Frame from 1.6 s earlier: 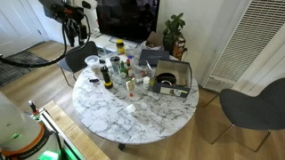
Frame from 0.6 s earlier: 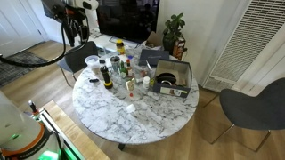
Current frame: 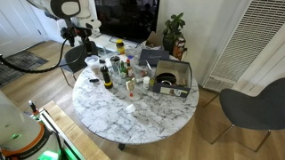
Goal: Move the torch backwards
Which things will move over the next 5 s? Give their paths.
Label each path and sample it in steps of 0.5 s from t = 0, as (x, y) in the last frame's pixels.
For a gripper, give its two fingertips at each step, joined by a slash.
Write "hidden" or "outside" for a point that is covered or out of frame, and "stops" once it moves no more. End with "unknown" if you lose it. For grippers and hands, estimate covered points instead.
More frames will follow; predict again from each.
black and yellow torch: (107, 78) (107, 78) (107, 78) (107, 78) (107, 78) (107, 78) (107, 78) (107, 78) (106, 76) (105, 73) (99, 60)
gripper: (90, 57)/(86, 49) (93, 64)/(89, 56) (93, 63)/(89, 56) (100, 67)/(96, 60) (105, 72)/(101, 65) (105, 73)/(101, 66) (106, 75)/(102, 69) (105, 76)/(102, 71) (105, 76)/(103, 72) (103, 71)/(101, 68) (96, 55)/(93, 52)

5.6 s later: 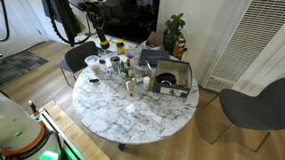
black and yellow torch: (102, 39) (111, 39) (120, 39) (126, 44) (128, 50) (129, 55) (129, 57) stops
gripper: (100, 32)/(96, 29) (111, 28)/(107, 25) (121, 33)/(117, 30) (126, 41)/(123, 38) (128, 47)/(125, 45) (128, 52)/(127, 49) (129, 55)/(127, 53) (128, 55)/(126, 52) (128, 55)/(125, 52) (127, 51)/(123, 47) (120, 48)/(114, 45)

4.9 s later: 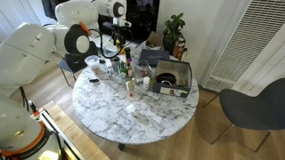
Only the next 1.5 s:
gripper: (122, 49)/(116, 46) (120, 45)/(111, 44) (120, 42)/(110, 41) (119, 41)/(109, 38)

